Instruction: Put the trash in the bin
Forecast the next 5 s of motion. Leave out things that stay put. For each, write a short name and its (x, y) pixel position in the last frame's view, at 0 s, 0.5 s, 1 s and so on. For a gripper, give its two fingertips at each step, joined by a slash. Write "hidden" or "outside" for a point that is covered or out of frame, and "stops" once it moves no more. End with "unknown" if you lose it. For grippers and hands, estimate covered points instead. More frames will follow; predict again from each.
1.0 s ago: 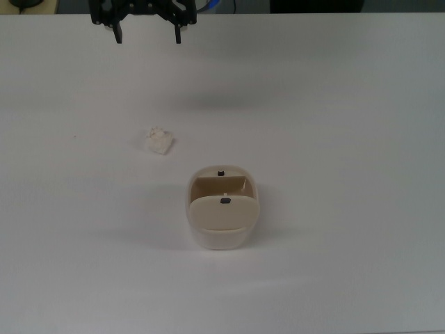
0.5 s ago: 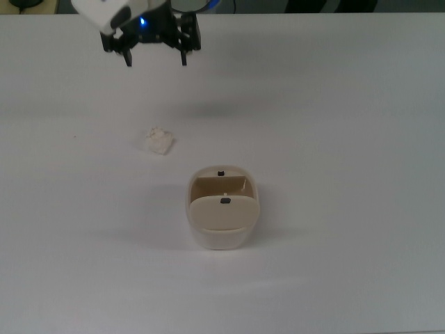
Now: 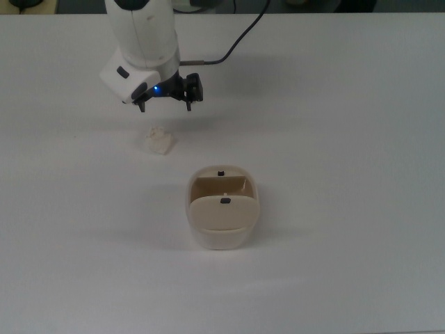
crumpled white paper: (160, 141) (161, 141) (163, 141) (173, 145) (216, 157) hidden hidden (222, 202) stops
gripper: (146, 108)/(188, 107) (150, 142)/(185, 142) (158, 145)/(173, 145) (158, 147)/(174, 146) (213, 171)/(231, 168) (205, 174)/(248, 168) (185, 123)/(239, 118) (161, 56)/(215, 55) (140, 32)/(195, 35) (143, 30)/(197, 32) (134, 28)/(189, 32)

